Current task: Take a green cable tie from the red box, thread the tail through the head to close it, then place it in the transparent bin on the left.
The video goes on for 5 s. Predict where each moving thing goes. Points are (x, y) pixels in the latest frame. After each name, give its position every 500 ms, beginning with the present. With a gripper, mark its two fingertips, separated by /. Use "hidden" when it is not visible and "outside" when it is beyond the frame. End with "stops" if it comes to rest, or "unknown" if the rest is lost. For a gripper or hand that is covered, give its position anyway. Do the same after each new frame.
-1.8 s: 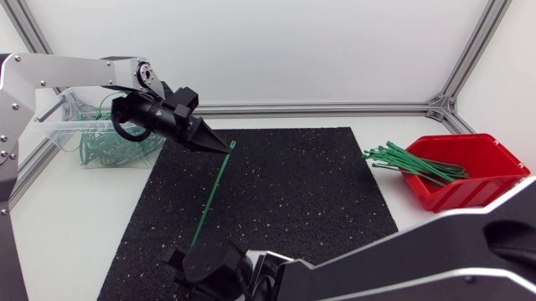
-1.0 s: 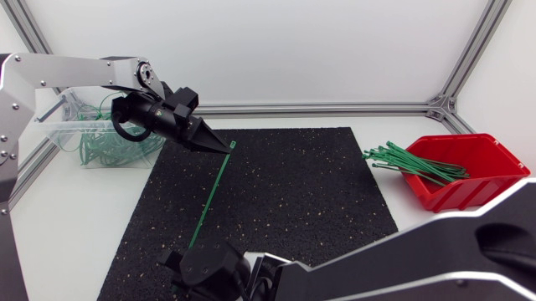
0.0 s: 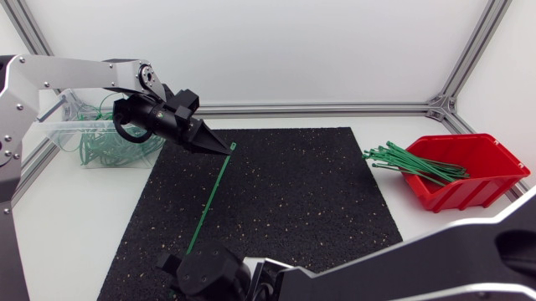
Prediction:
green cable tie: (204, 218) (206, 221) (208, 223) (217, 221) (224, 208) (229, 202) (232, 198) (225, 216) (216, 231) (208, 226) (202, 216)
robot's left gripper: (231, 154)/(231, 154) (231, 154)/(231, 154) (232, 155)/(232, 155) (230, 155)/(230, 155) (219, 151)/(219, 151) (213, 161)/(213, 161) (208, 157)/(208, 157) (216, 158)/(216, 158) (196, 179)/(196, 179) (184, 174)/(184, 174) (183, 161)/(183, 161)
robot's right gripper: (176, 275)/(169, 271) (178, 276)/(173, 272) (176, 277)/(175, 277) (172, 266)/(172, 266) (200, 250)/(200, 250) (221, 242)/(221, 242) (230, 242)/(230, 242) (229, 264)/(229, 264) (203, 267)/(203, 267) (176, 215)/(176, 215) (153, 178)/(153, 178)

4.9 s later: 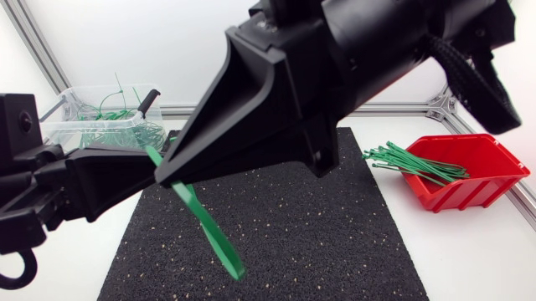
green cable tie: (202, 217) (201, 216) (202, 217) (208, 222) (211, 224) (212, 225) (213, 225) (210, 214) (213, 208) stops
robot's left gripper: (184, 162)/(184, 162) (182, 160)/(182, 160) (186, 166)/(186, 166) (186, 172)/(186, 172) (184, 173)/(184, 173) (188, 181)/(188, 181) (191, 186)/(191, 186) (183, 173)/(183, 173) (182, 170)/(182, 170) (195, 168)/(195, 168) (194, 170)/(194, 170)
robot's right gripper: (149, 185)/(149, 185) (170, 207)/(170, 207) (160, 194)/(160, 194) (172, 178)/(172, 178) (172, 181)/(172, 181) (172, 176)/(172, 176) (181, 187)/(181, 187) (184, 179)/(184, 179) (197, 175)/(197, 175) (183, 195)/(183, 195) (189, 188)/(189, 188)

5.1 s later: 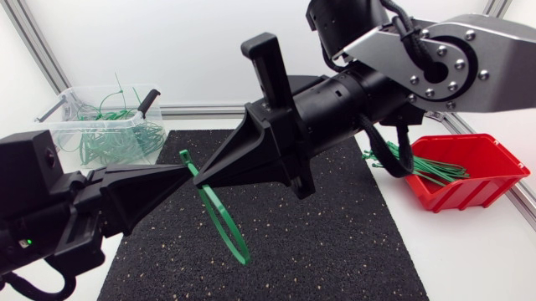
green cable tie: (217, 210) (212, 202) (208, 198) (206, 196) stops
robot's left gripper: (194, 171)/(194, 171) (191, 169)/(191, 169) (189, 168)/(189, 168) (193, 161)/(193, 161) (190, 159)/(190, 159) (192, 159)/(192, 159) (195, 162)/(195, 162) (198, 163)/(198, 163) (197, 161)/(197, 161) stops
robot's right gripper: (189, 185)/(189, 185) (182, 155)/(182, 155) (194, 167)/(194, 167) (178, 165)/(178, 165) (184, 173)/(184, 173) (186, 159)/(186, 159) (184, 161)/(184, 161) stops

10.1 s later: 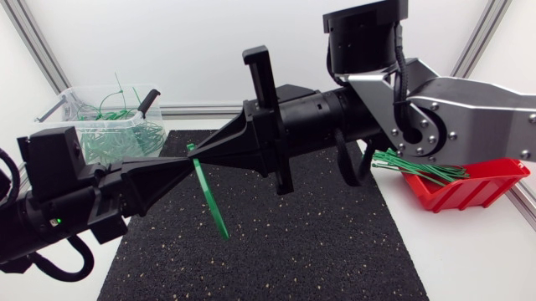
green cable tie: (209, 191) (206, 196) (207, 208) (214, 239) (215, 251) (206, 239) (200, 222) (201, 225) (202, 227) stops
robot's left gripper: (199, 162)/(199, 162) (196, 166)/(196, 166) (198, 177)/(198, 177) (194, 174)/(194, 174) (198, 177)/(198, 177) (189, 161)/(189, 161) (193, 146)/(193, 146) (207, 150)/(207, 150) (214, 150)/(214, 150) (215, 153)/(215, 153) (215, 157)/(215, 157)
robot's right gripper: (186, 155)/(186, 155) (188, 163)/(188, 163) (186, 167)/(186, 167) (187, 139)/(199, 164) (196, 139)/(212, 171) (202, 195)/(230, 209) (224, 208)/(246, 197) (240, 228)/(236, 188) (227, 236)/(206, 194) (212, 249)/(187, 216) (195, 265)/(181, 251)

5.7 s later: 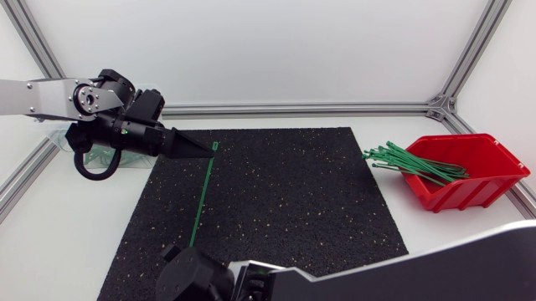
green cable tie: (196, 232) (198, 232) (200, 229) (207, 221) (218, 214) (226, 211) (232, 208) (231, 202) (236, 194) stops
robot's left gripper: (214, 156)/(214, 156) (214, 157)/(214, 157) (214, 159)/(214, 159) (216, 154)/(216, 154) (227, 156)/(227, 156) (215, 157)/(215, 157) (211, 162)/(211, 162) (207, 166)/(207, 166) stops
robot's right gripper: (188, 274)/(179, 266) (185, 277)/(182, 274) (180, 279)/(180, 279) (190, 252)/(190, 252) (205, 248)/(205, 248) (215, 228)/(215, 228) (230, 217)/(230, 217) (222, 194)/(222, 194) (224, 178)/(224, 178) (228, 173)/(228, 173) (228, 186)/(228, 186)

